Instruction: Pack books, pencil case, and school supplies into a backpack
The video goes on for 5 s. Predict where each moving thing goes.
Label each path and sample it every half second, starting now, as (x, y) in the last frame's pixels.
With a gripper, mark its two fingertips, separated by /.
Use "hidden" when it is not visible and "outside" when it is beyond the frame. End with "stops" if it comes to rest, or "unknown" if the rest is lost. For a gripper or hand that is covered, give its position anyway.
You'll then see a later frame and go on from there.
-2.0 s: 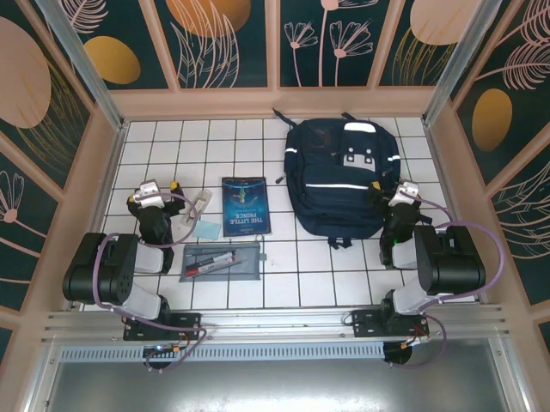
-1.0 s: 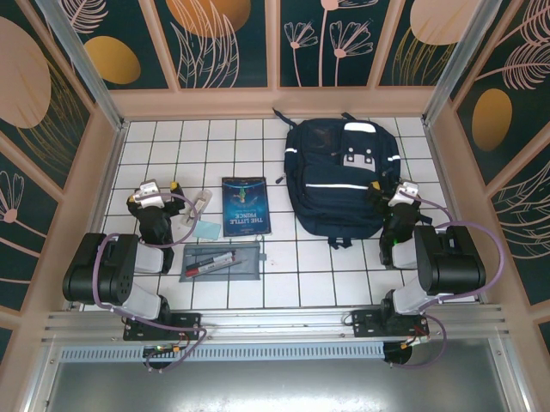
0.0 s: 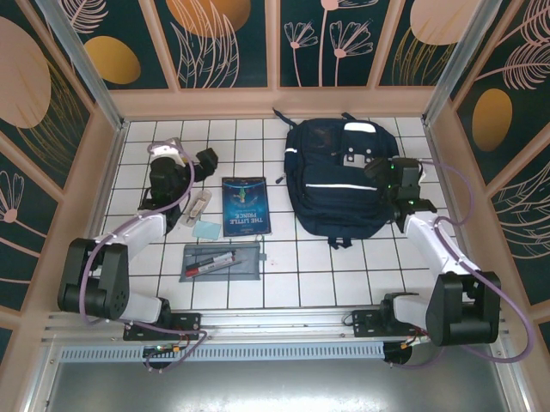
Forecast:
navy blue backpack: (341, 179) (339, 172) (352, 179) (351, 170) (343, 165) (333, 161) (341, 161) stops
left gripper: (174, 146)/(211, 151) (211, 150)/(242, 156) (277, 151)/(284, 142) (297, 172)/(309, 158) (291, 169)/(295, 165) (286, 176)/(289, 172) (297, 165)/(301, 160) stops
right gripper: (367, 167)/(400, 165) (364, 194)/(379, 183) (393, 200)/(402, 186) (390, 190)/(401, 176) (387, 179)/(397, 166) (363, 150)/(373, 136) (315, 191)/(326, 178) (309, 191)/(318, 179) (302, 191)/(311, 179) (307, 193)/(313, 184) (317, 196)/(321, 189)

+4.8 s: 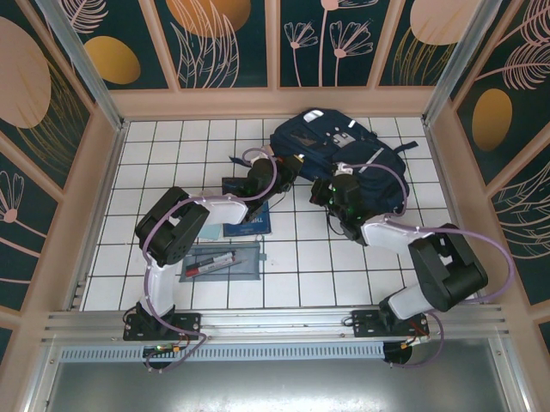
navy blue backpack: (339, 162) (339, 161) (333, 154) (335, 158) (337, 161) (333, 163) (334, 164) (334, 164) (334, 162) (331, 158) (326, 154)
left gripper: (299, 162)/(302, 157) (299, 162)/(302, 157) (290, 155)/(293, 150) (277, 168)/(287, 154) (265, 180)/(282, 158) (284, 183)/(294, 168) (291, 177)/(296, 170) (290, 170)/(295, 162) (284, 160)/(292, 148) (273, 159)/(285, 142) (269, 173)/(281, 155)
right gripper: (311, 194)/(315, 186) (326, 199)/(329, 192) (334, 207)/(338, 200) (317, 201)/(320, 196) (299, 196)/(302, 191) (293, 196)/(297, 192) (308, 202)/(311, 198) (314, 205)/(318, 201) (308, 206)/(312, 200) (297, 199)/(301, 193) (284, 188)/(288, 182)

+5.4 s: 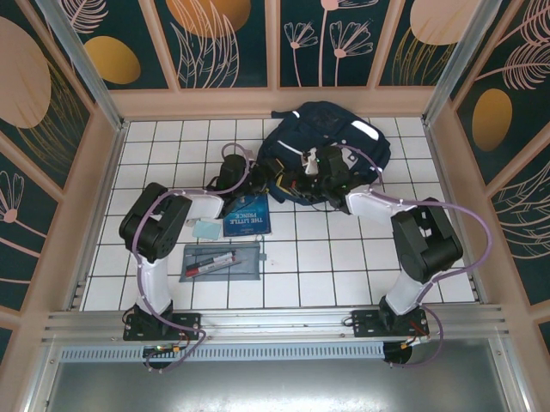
navy blue backpack: (324, 154) (324, 155) (323, 156) (323, 158) (328, 161) (333, 165) (334, 168) (334, 171) (336, 169) stops
left gripper: (272, 181)/(283, 165) (277, 177)/(281, 172) (275, 177)/(278, 172) (276, 178)/(281, 172) (284, 186)/(292, 177) (292, 194)/(302, 182) (267, 198)/(278, 183) (236, 201)/(246, 184) (231, 209)/(235, 199) stops
right gripper: (278, 183)/(282, 178) (298, 197)/(301, 193) (331, 204)/(334, 200) (348, 194)/(353, 188) (354, 183)/(360, 174) (359, 173)/(368, 160) (311, 186)/(319, 171) (252, 204)/(258, 188) (251, 206)/(253, 192) (254, 209)/(253, 197) (256, 214)/(253, 202)

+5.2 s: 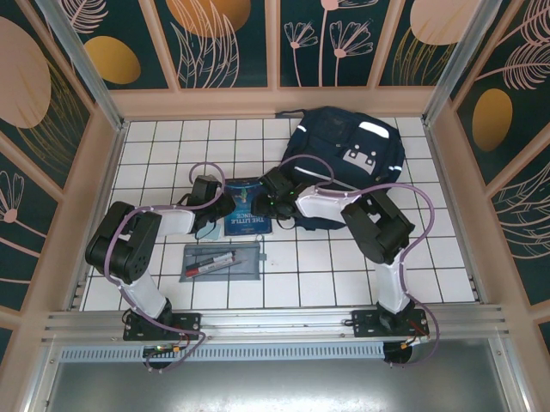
blue The Little Prince book: (247, 206) (244, 204) (247, 197) (272, 157) (275, 151) (271, 155) (267, 159) (257, 153) (255, 149) (276, 151) (326, 160)
left gripper: (230, 211)/(234, 203) (230, 211)/(234, 201) (239, 204)/(247, 190) (252, 176)/(260, 162) (255, 169)/(262, 156) (256, 167)/(262, 157) (257, 165)/(262, 158) (251, 158)/(254, 150) (248, 153)/(251, 146) (256, 155)/(259, 148) (277, 165)/(281, 159)
right gripper: (257, 215)/(253, 203) (251, 207)/(247, 201) (257, 202)/(253, 197) (283, 171)/(281, 166) (288, 166)/(285, 161) (286, 170)/(283, 165) (284, 174)/(281, 169) (295, 177)/(279, 162) (284, 173)/(274, 162) (291, 172)/(287, 166) (334, 179)/(331, 174)

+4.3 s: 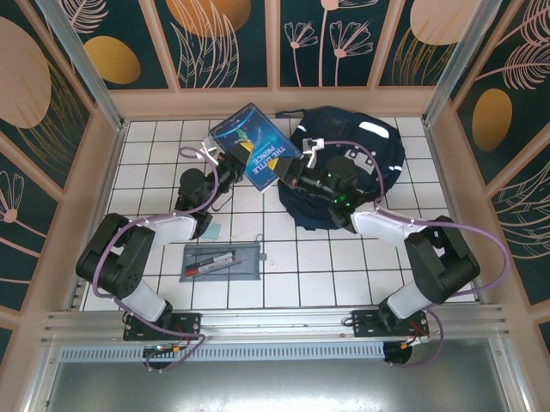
navy blue backpack: (340, 167) (340, 167) (340, 167) (343, 167) (346, 167) (350, 167) (351, 160) (347, 159) (342, 164) (338, 167) (335, 169)
blue The Little Prince book: (256, 147) (306, 156) (356, 165) (375, 166) (374, 161) (373, 156) (343, 192) (331, 209) (346, 190) (348, 174) (341, 161)
left gripper: (247, 151)/(250, 143) (268, 161)/(272, 154) (289, 171)/(294, 166) (303, 168)/(307, 163) (312, 155)/(316, 151) (321, 143)/(324, 139) (323, 129)/(326, 125) (318, 131)/(320, 126) (310, 136)/(313, 132) (306, 139)/(309, 135) (303, 141)/(305, 137)
right gripper: (273, 169)/(270, 163) (317, 176)/(314, 171) (361, 183)/(357, 179) (379, 185)/(376, 180) (381, 182)/(377, 177) (382, 179)/(379, 174) (359, 211)/(355, 205) (348, 225)/(344, 220) (357, 210)/(354, 205) (355, 196)/(352, 191) (346, 189)/(347, 182)

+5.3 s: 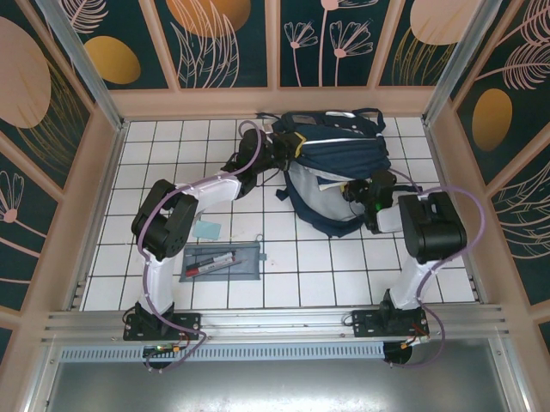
navy blue backpack: (335, 169) (332, 169) (320, 167) (308, 164) (298, 162) (288, 160) (288, 160) (287, 159) stops
left gripper: (302, 142)/(304, 138) (298, 141)/(301, 137) (283, 150)/(286, 146) (264, 149)/(268, 142) (254, 149)/(259, 139) (265, 166)/(271, 155) (301, 190)/(313, 179) (324, 205)/(339, 194) (315, 201)/(326, 189) (310, 194)/(315, 190) (305, 182)/(310, 178)
right gripper: (342, 190)/(349, 182) (346, 187)/(352, 179) (364, 192)/(370, 182) (354, 193)/(360, 182) (321, 189)/(328, 178) (304, 184)/(310, 174) (353, 185)/(359, 174) (357, 192)/(364, 182) (357, 194)/(364, 184) (352, 196)/(358, 185) (332, 205)/(331, 190)

